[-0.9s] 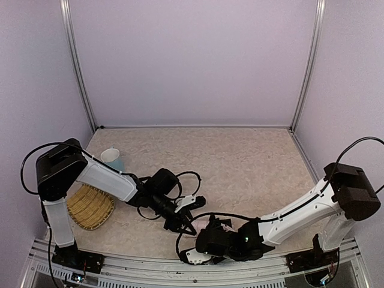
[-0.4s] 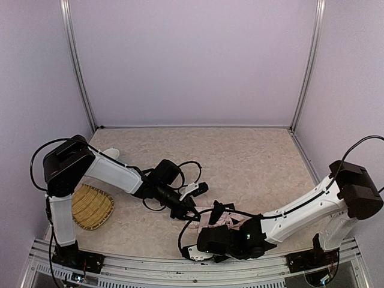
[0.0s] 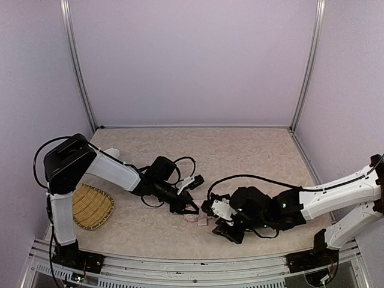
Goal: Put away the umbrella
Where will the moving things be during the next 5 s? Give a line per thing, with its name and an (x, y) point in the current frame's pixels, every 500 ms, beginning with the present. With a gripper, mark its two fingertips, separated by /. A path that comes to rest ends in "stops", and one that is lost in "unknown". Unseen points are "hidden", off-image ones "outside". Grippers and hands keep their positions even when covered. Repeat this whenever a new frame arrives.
folded pink and black umbrella: (211, 209) (211, 208) (211, 207) (209, 203) (208, 204) (209, 201) (210, 195) (210, 191) (210, 190) (208, 187) (204, 184)
robot's left gripper: (198, 210)/(198, 212) (197, 208)/(198, 210) (197, 206)/(198, 208) (190, 203)/(194, 212) (186, 190)/(191, 214) (187, 198)/(192, 217) (192, 202)/(194, 207) (196, 198)/(198, 201) (197, 198)/(199, 201) (195, 195)/(197, 197) (195, 194)/(197, 196)
robot's right gripper: (213, 233)/(216, 225) (209, 221)/(218, 219) (201, 220)/(204, 219) (206, 217)/(206, 217) (206, 217)/(206, 217) (205, 215)/(205, 215) (199, 196)/(199, 196) (206, 198)/(206, 198) (210, 208)/(210, 208) (208, 198)/(208, 198) (206, 193)/(207, 193)

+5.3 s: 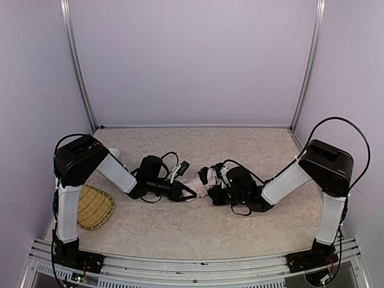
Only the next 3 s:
folded pink and black umbrella: (202, 183) (198, 180) (216, 207) (221, 228) (224, 225) (249, 204) (263, 195)
robot's left gripper: (194, 195)/(196, 196) (185, 192)/(187, 193) (200, 212)/(200, 221) (178, 190)/(182, 217) (161, 176)/(174, 199) (152, 166)/(169, 185) (139, 150)/(161, 160)
robot's right gripper: (208, 191)/(209, 191) (232, 174)/(236, 174) (262, 153)/(266, 153) (220, 199)/(226, 189) (206, 230)/(215, 220) (254, 188)/(262, 185) (239, 174)/(260, 167)

